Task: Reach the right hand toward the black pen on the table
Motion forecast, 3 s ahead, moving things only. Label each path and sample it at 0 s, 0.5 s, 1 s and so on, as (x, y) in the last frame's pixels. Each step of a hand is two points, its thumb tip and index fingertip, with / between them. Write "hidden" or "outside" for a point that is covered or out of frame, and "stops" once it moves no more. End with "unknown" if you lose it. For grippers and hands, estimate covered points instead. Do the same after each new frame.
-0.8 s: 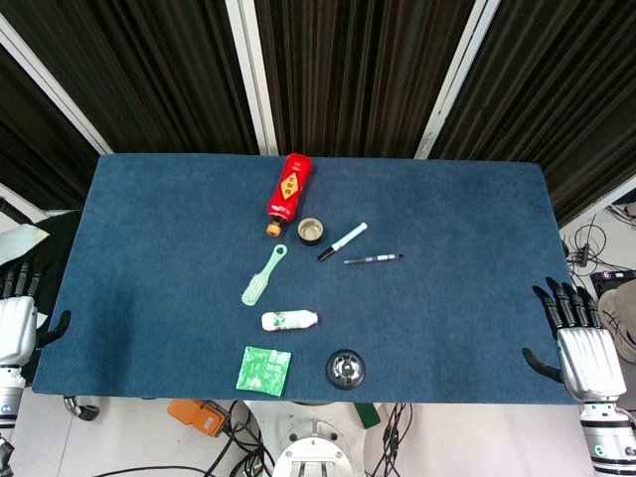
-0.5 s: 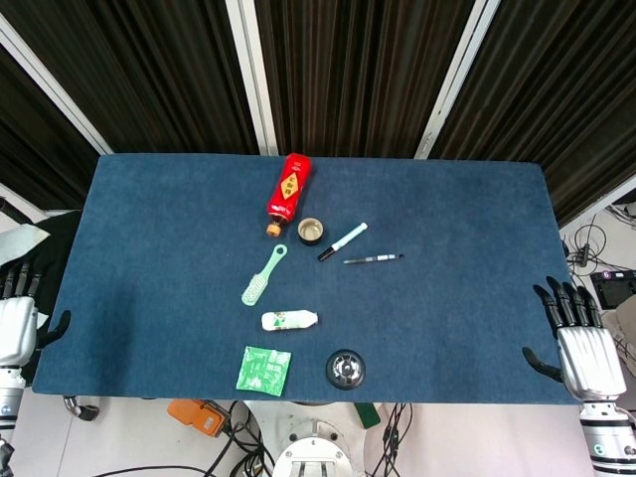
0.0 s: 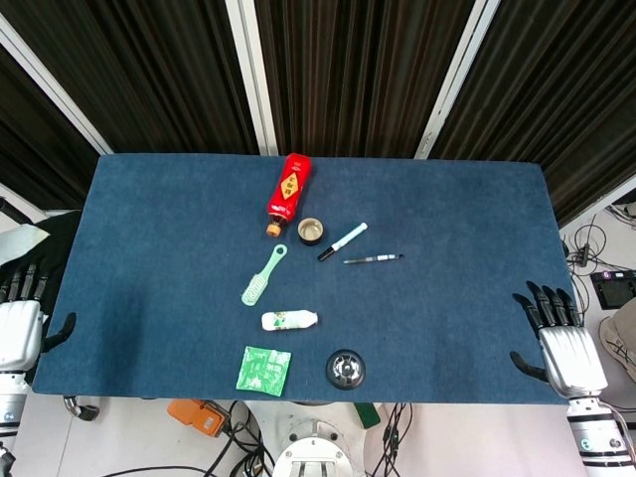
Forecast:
right robot hand: (512, 353)/(514, 294) (465, 307)/(460, 271) (406, 269)/(402, 244) (389, 264)/(386, 250) (384, 264)/(381, 254) stops

